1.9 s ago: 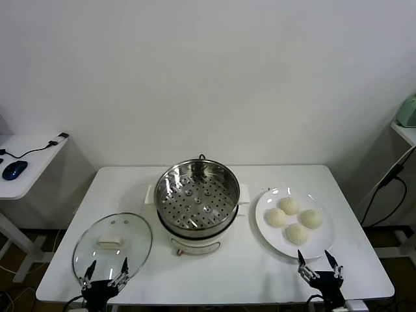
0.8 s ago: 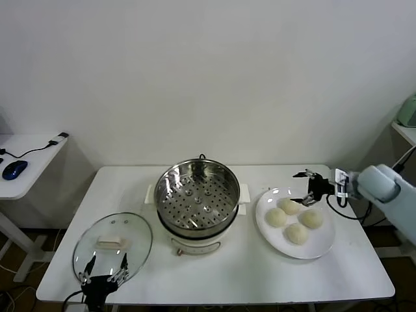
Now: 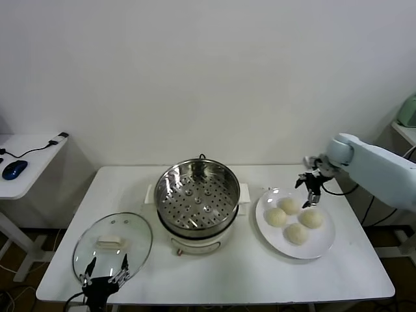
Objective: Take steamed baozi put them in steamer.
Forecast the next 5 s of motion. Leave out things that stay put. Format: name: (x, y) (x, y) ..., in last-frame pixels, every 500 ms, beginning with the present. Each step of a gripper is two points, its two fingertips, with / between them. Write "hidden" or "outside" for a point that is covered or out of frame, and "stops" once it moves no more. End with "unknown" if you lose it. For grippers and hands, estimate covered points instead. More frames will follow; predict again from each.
white baozi: (289, 206) (289, 206) (289, 205) (289, 193) (235, 151) (205, 173) (202, 178) (200, 181) stops
robot's left gripper: (96, 258)/(126, 254) (98, 259)/(128, 256) (98, 259)/(128, 255) (98, 258)/(128, 254) (102, 255)/(132, 253) (104, 255)/(135, 253) (104, 255)/(134, 253) (104, 255)/(134, 253) (108, 253)/(138, 251) (107, 253)/(137, 251) (106, 256)/(136, 254)
robot's right gripper: (296, 189)/(302, 209) (292, 194)/(297, 214) (290, 198)/(294, 213) (284, 172)/(289, 187) (216, 151)/(231, 165) (196, 170)/(215, 174) (193, 176)/(211, 179) (189, 175)/(212, 179) (231, 149)/(254, 162) (285, 183)/(296, 206) (284, 204)/(288, 226)

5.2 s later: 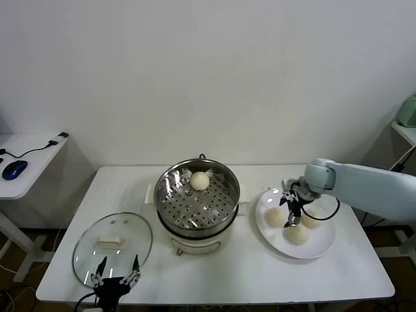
white baozi: (276, 217) (277, 216) (274, 203) (237, 171) (192, 188) (180, 198) stops
robot's right gripper: (281, 207)/(285, 228) (278, 209)/(280, 227) (281, 190)/(283, 208) (226, 161)/(226, 181) (188, 183)/(189, 203) (181, 189)/(180, 211) (191, 174)/(192, 198) (279, 176)/(285, 200) (301, 211)/(306, 235) (301, 220)/(305, 243) (298, 225)/(301, 245)

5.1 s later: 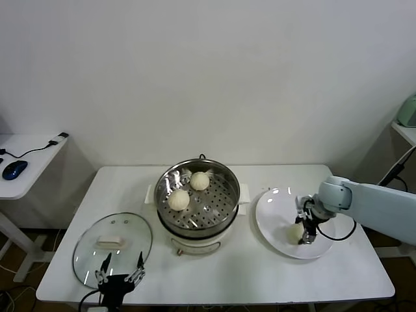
white baozi: (297, 233) (291, 210) (237, 164) (208, 200) (197, 217) stops
white baozi: (311, 218) (311, 218) (311, 218) (311, 218) (311, 218) (311, 218) (311, 218) (311, 218) (311, 218) (312, 218) (301, 198)
robot's right gripper: (298, 226)/(301, 244) (290, 194)/(295, 211) (223, 163)/(239, 177) (193, 204)/(214, 209) (183, 220)/(207, 221) (188, 204)/(215, 207) (253, 160)/(274, 174) (304, 182)/(315, 203) (312, 202)/(319, 223) (312, 210)/(317, 227) (310, 200)/(314, 216)

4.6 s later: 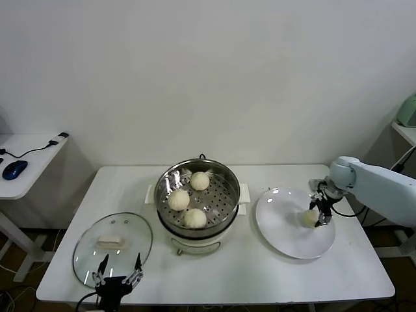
white baozi: (312, 218) (298, 192) (256, 174) (221, 181) (215, 191) (215, 194) (215, 196) stops
robot's left gripper: (108, 255)/(139, 253) (108, 252)/(139, 250) (109, 247)/(140, 245) (108, 247)/(139, 245) (109, 248)/(140, 246) (108, 248)/(139, 246) (107, 247)/(138, 245) (97, 237)/(129, 235) (89, 229)/(122, 227) (70, 226)/(105, 228) (82, 234)/(102, 244)
robot's right gripper: (313, 211)/(318, 227) (305, 192)/(310, 208) (253, 156)/(257, 175) (218, 173)/(221, 192) (218, 187)/(220, 205) (216, 181)/(218, 204) (204, 139)/(199, 161) (250, 108)/(233, 124) (306, 148)/(283, 156) (317, 212)/(294, 215) (317, 231)/(294, 233)

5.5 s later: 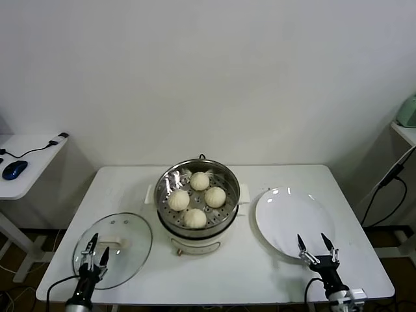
glass lid with white handle: (112, 250) (112, 250) (112, 250) (103, 244) (91, 233) (99, 204) (145, 189) (177, 189) (193, 191) (199, 192) (198, 193)
robot's left gripper: (97, 234)/(109, 247) (99, 226)/(108, 239) (104, 230)/(107, 236) (105, 234)/(105, 235) (82, 219)/(83, 220) (74, 180)/(75, 182) (132, 168)/(133, 170) (178, 164)/(179, 166) (194, 168)/(195, 170) (192, 171)/(193, 173) (191, 173)/(191, 175)
robot's right gripper: (321, 235)/(297, 236) (322, 237)/(298, 238) (321, 237)/(296, 238) (319, 234)/(295, 235) (319, 232)/(294, 233) (318, 233)/(293, 235) (312, 233)/(287, 236) (313, 233)/(288, 236) (316, 232)/(290, 235) (319, 232)/(293, 234) (320, 233)/(293, 234)

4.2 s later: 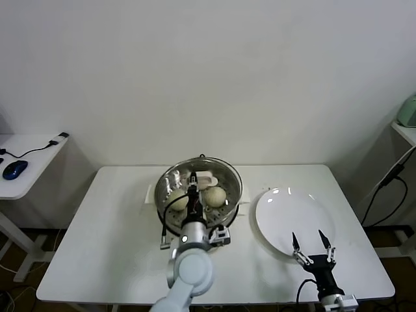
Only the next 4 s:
robot's left gripper: (194, 170)/(195, 172) (191, 171)/(191, 172) (191, 174)/(192, 175) (193, 170)/(195, 181) (177, 169)/(189, 187) (105, 188)/(134, 198) (90, 222)/(119, 224) (99, 233)/(127, 234) (102, 235)/(130, 236)

